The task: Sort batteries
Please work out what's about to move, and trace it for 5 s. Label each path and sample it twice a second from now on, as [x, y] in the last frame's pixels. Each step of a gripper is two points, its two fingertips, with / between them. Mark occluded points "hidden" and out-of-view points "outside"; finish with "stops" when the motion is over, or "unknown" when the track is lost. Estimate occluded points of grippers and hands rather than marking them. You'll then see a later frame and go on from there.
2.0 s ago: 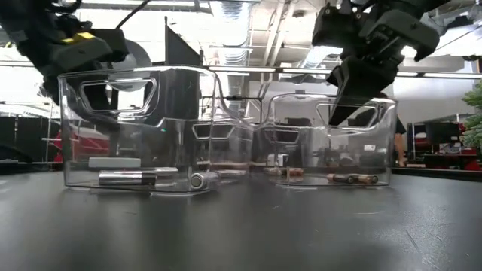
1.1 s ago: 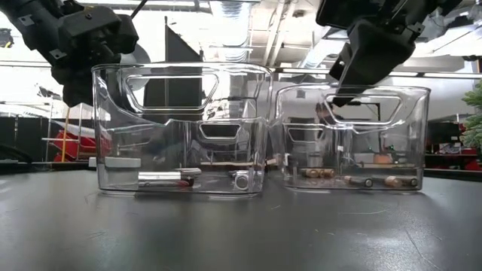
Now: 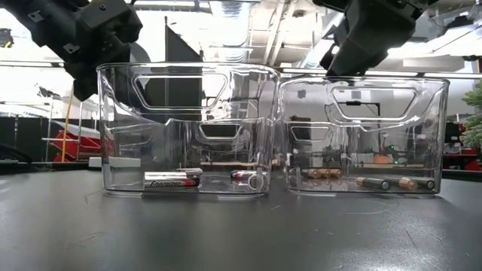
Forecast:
clear bin with silver batteries: [188, 131] [188, 131] [192, 131] [209, 133] [215, 133] [215, 133] [214, 133] [213, 133] [193, 133] [181, 134] [181, 134]
clear bin with copper-black batteries: [362, 136] [362, 136] [364, 136] [373, 136] [379, 136] [379, 136] [378, 136] [377, 136] [358, 136] [345, 135] [345, 135]
left gripper: [158, 121]/[152, 119] [166, 37]/[127, 60] [132, 89]/[129, 83] [156, 95]/[160, 87] [136, 90]/[141, 83] [115, 72]/[119, 65] [111, 75]/[116, 69] [108, 79]/[112, 73] [104, 81]/[109, 75] [102, 85]/[108, 78] outside
right gripper: [326, 75]/[349, 82] [301, 54]/[331, 68] [292, 59]/[326, 71] [295, 64]/[325, 74] [308, 87]/[322, 90] [349, 105]/[356, 107] [374, 117]/[381, 118] [400, 128]/[406, 129] [387, 146]/[393, 148] [381, 132]/[387, 134] [390, 73]/[398, 77]

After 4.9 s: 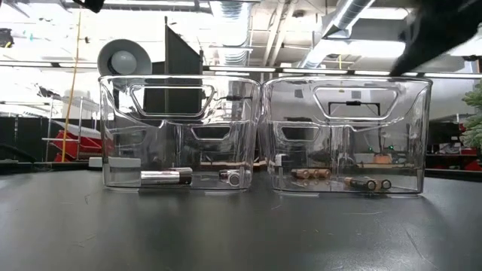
left gripper: outside outside [131, 69]/[105, 94] [129, 68]/[103, 94] [125, 67]/[101, 94] [121, 65]/[98, 95] stops
right gripper: [389, 75]/[396, 76] [392, 67]/[403, 79] [394, 59]/[411, 83] [397, 57]/[413, 84] [402, 58]/[413, 84] [407, 59]/[412, 83] [407, 59]/[412, 84] [403, 58]/[413, 86] [399, 57]/[413, 87] stops

